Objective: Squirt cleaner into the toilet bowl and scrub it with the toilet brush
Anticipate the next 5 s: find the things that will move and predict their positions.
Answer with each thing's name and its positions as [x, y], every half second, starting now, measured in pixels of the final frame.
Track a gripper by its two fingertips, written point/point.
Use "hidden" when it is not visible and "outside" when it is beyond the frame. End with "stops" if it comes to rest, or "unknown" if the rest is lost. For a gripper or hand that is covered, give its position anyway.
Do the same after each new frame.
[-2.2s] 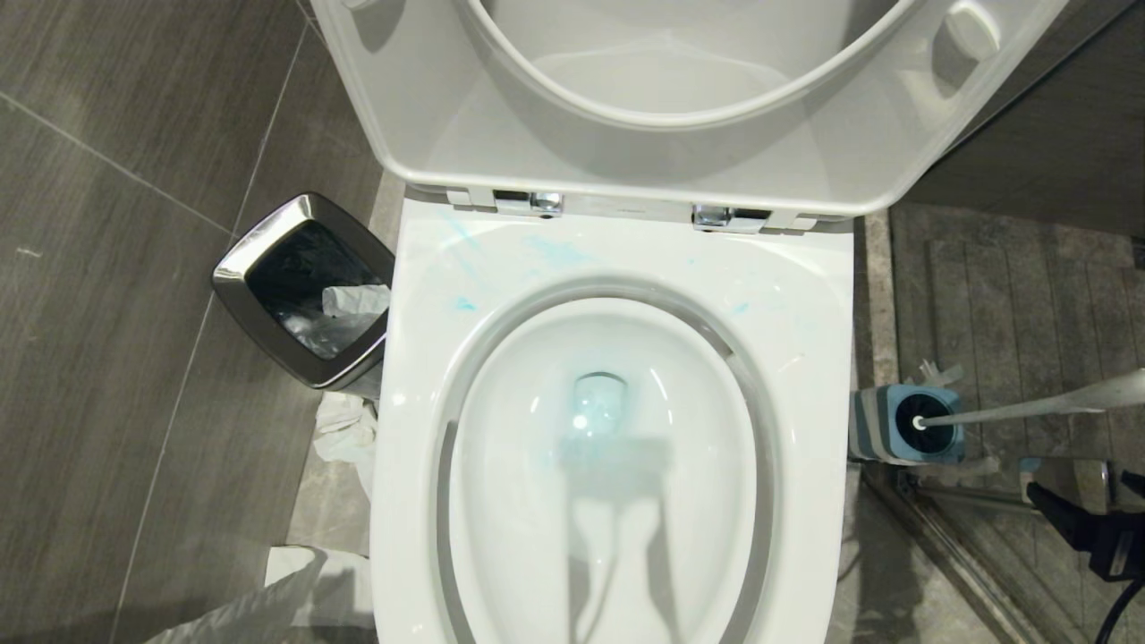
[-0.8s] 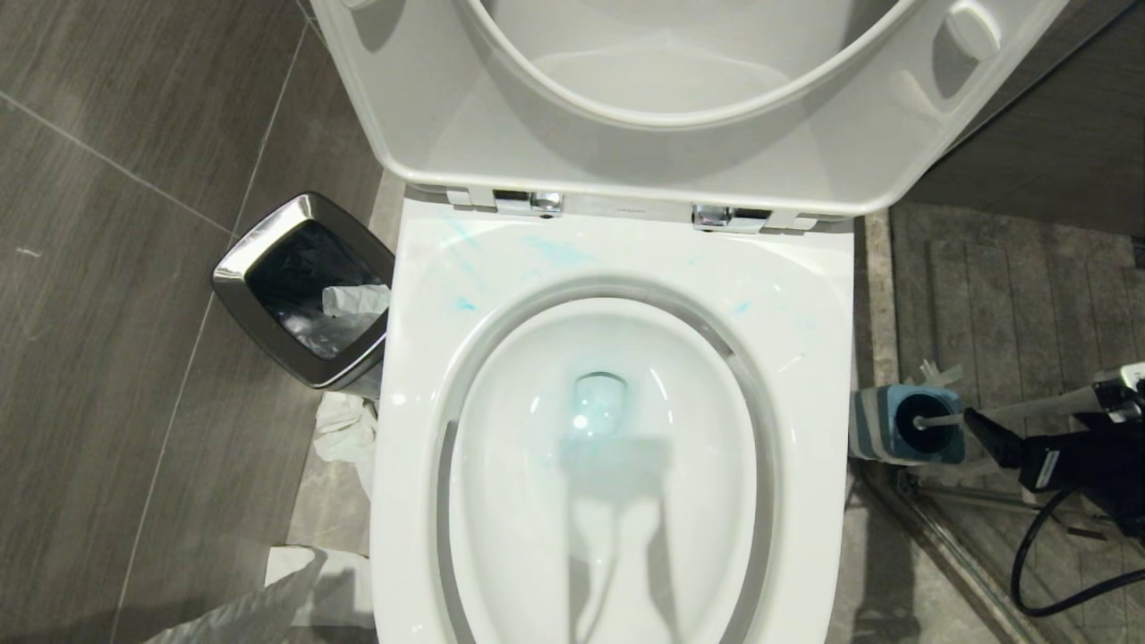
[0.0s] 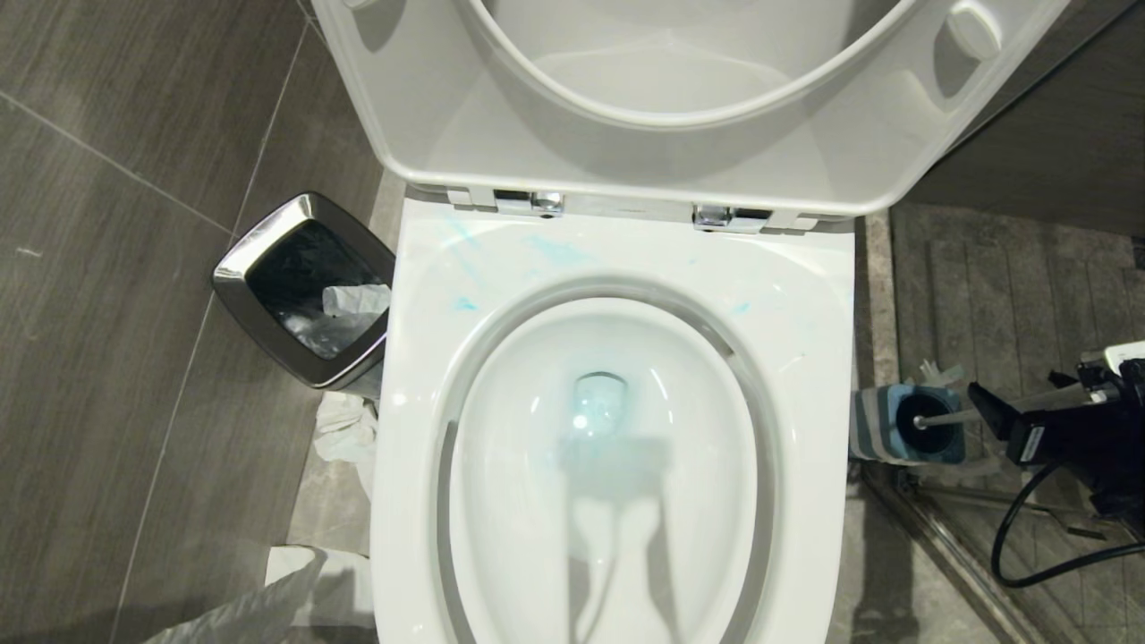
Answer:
robot's right gripper: [971, 392]/[1052, 384] [998, 415]/[1000, 414] [1007, 425]/[1009, 424] [1019, 455]/[1040, 452] [1007, 450]/[1083, 451] [986, 416]/[1076, 421] [979, 388]/[1073, 393] [1001, 367]/[1099, 382] [1009, 361]/[1097, 382] [1044, 369]/[1059, 373] [1014, 369]/[1031, 371]

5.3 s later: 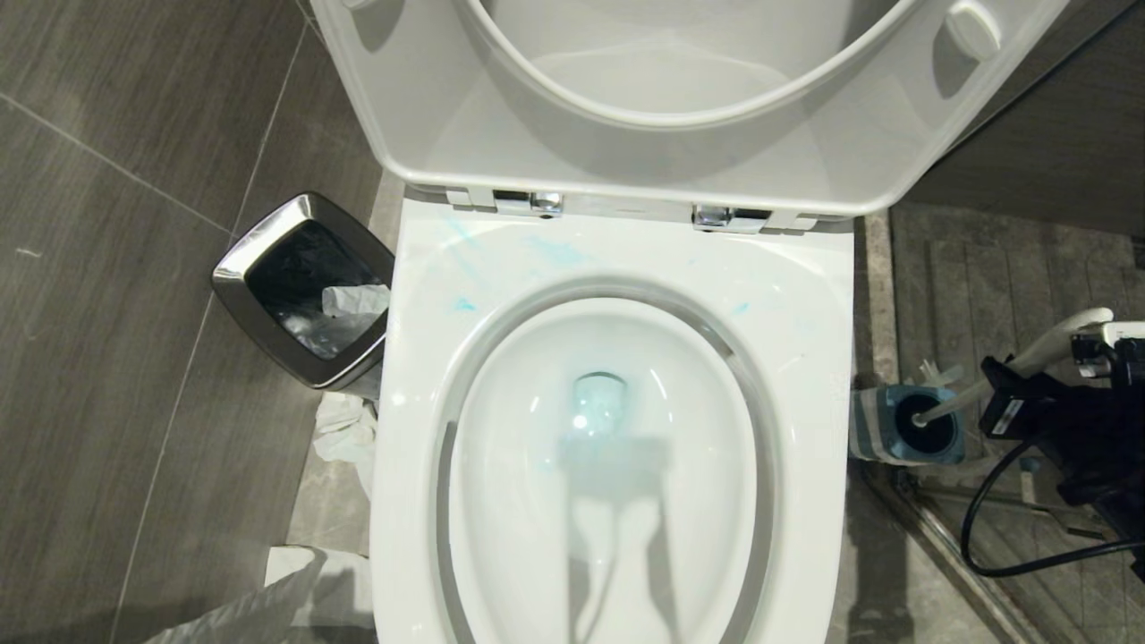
toilet brush with white handle and black bristles: [1002, 376] [1018, 334] [1038, 298] [1081, 289] [1116, 301] [1128, 356] [1130, 369] [1123, 431] [1117, 492] [1111, 544] [1105, 575]
robot's right gripper: [983, 371]/[998, 371] [1007, 334]/[1024, 334] [1092, 237]/[1111, 238] outside outside stops

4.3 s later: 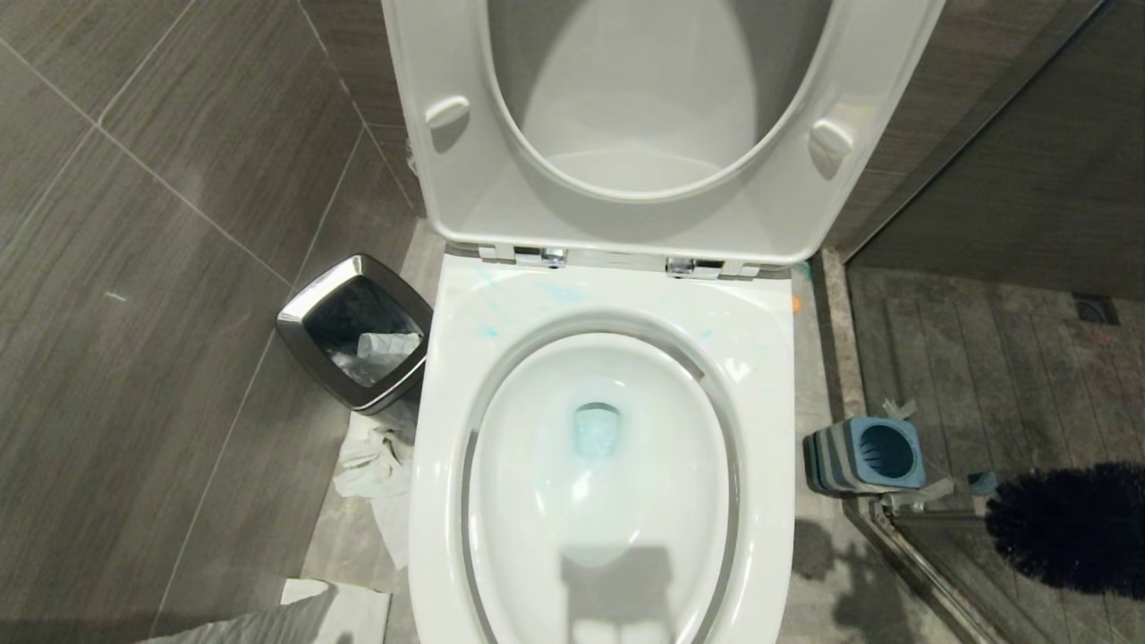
toilet brush with white handle and black bristles: [1113, 533] [1107, 566] [1101, 591] [1078, 534] [1038, 442] [893, 320] [709, 340] [616, 394] [599, 438] stops
robot's right gripper: outside outside outside outside outside [911, 258]/[928, 259] [711, 281]/[725, 281] [611, 343]/[623, 342] [595, 395]/[605, 393] [577, 362]/[589, 361] [598, 369]/[609, 367]

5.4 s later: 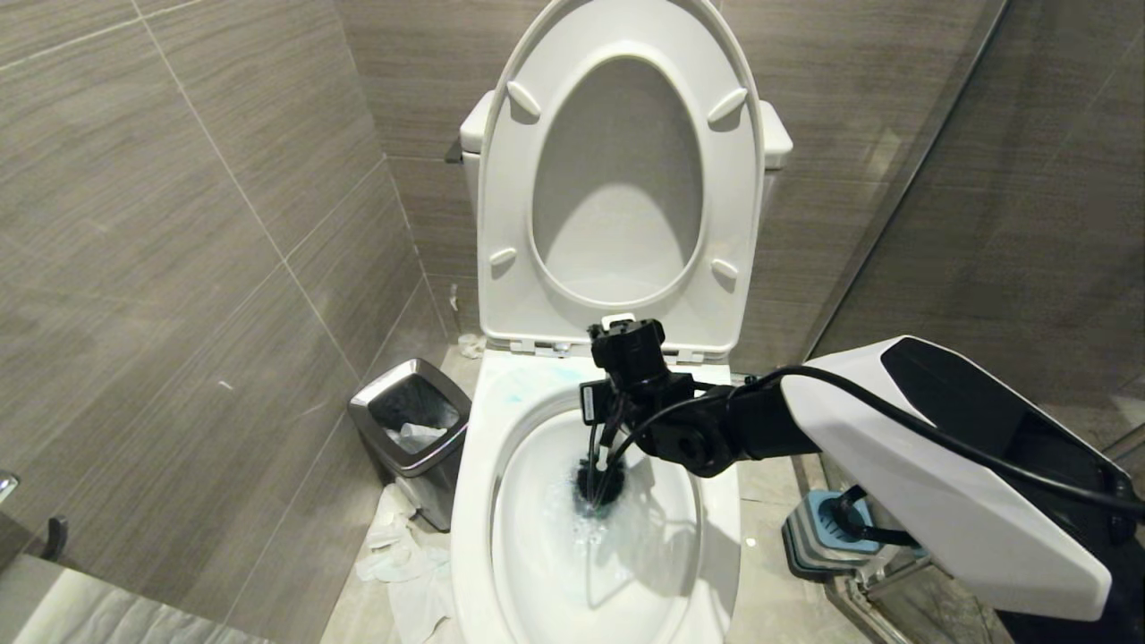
toilet brush with white handle and black bristles: [607, 429] [612, 394] [611, 404] [610, 424] [583, 415] [569, 453] [615, 465] [650, 426] [615, 398] [575, 439] [593, 485]
robot's right gripper: [604, 381]/[614, 380] [607, 345]/[619, 343] [606, 370]/[617, 368] [621, 384]/[631, 383] [595, 360]/[606, 359] [548, 423]/[560, 420] [608, 440]/[620, 438] [655, 379]/[666, 377] [609, 351]/[620, 350] [548, 386]/[560, 383] [577, 455]/[590, 450]

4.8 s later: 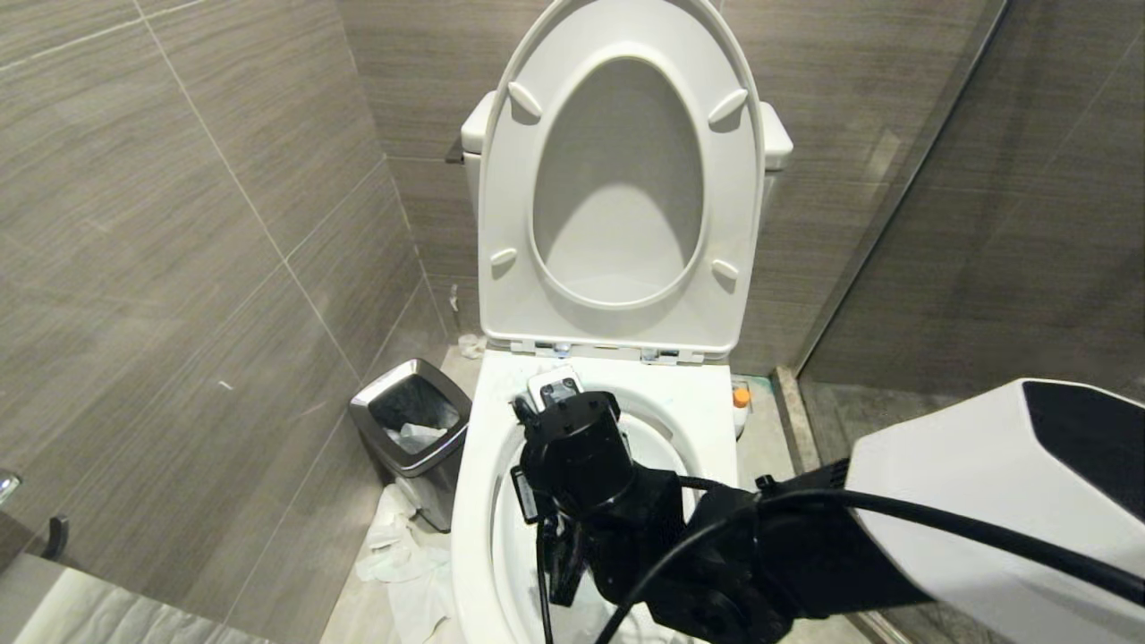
toilet brush with white handle and black bristles: [558, 487] [642, 462] [644, 437] [626, 414] [608, 392] [604, 405] [601, 417] [604, 424] [615, 444] [577, 443] [592, 402]
robot's right gripper: [548, 441]/[560, 437] [634, 428]/[647, 424] [625, 374]/[637, 370] [605, 406]/[615, 404] [601, 361]/[612, 358] [600, 347]/[611, 345] [593, 383]/[604, 381] [602, 388]/[612, 386] [609, 408]/[621, 405] [566, 406]/[578, 404] [587, 356]/[598, 355]

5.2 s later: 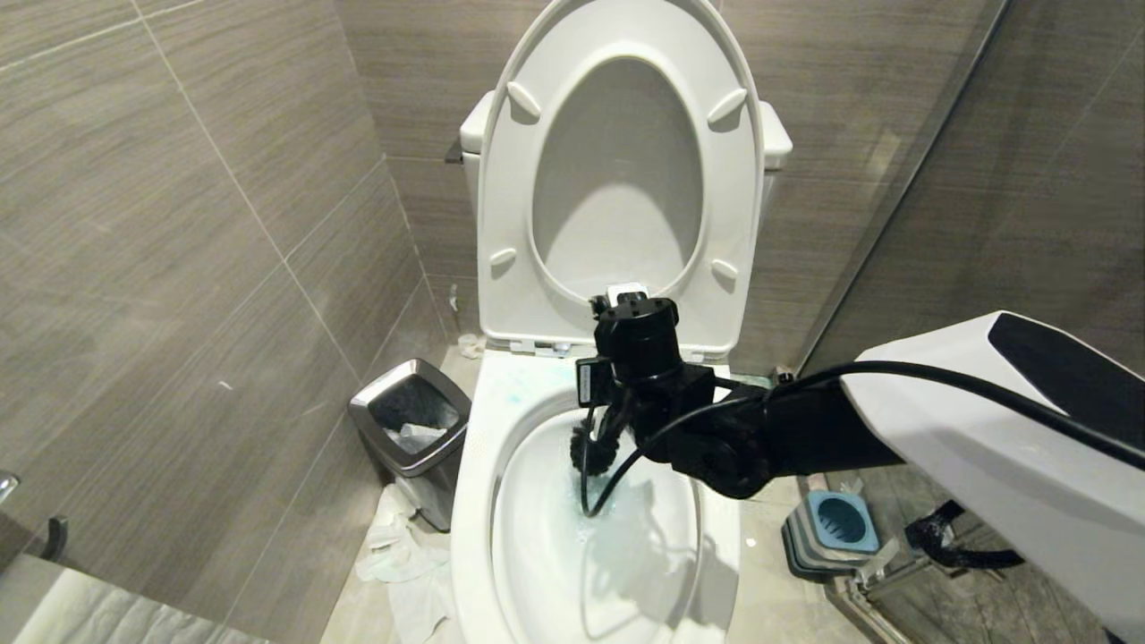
toilet brush with white handle and black bristles: [607, 390] [605, 438] [590, 445] [580, 417] [595, 436] [597, 438] [595, 435] [592, 453] [588, 432] [588, 420] [594, 420]
robot's right gripper: [603, 356]/[614, 355] [636, 394]/[648, 393] [571, 403]/[584, 401] [586, 369]/[598, 367] [587, 402]/[598, 400] [586, 401]/[597, 400] [586, 398]/[598, 396] [585, 413]/[597, 412] [583, 387]/[595, 386] [580, 378]/[593, 377] [588, 383]/[601, 382]

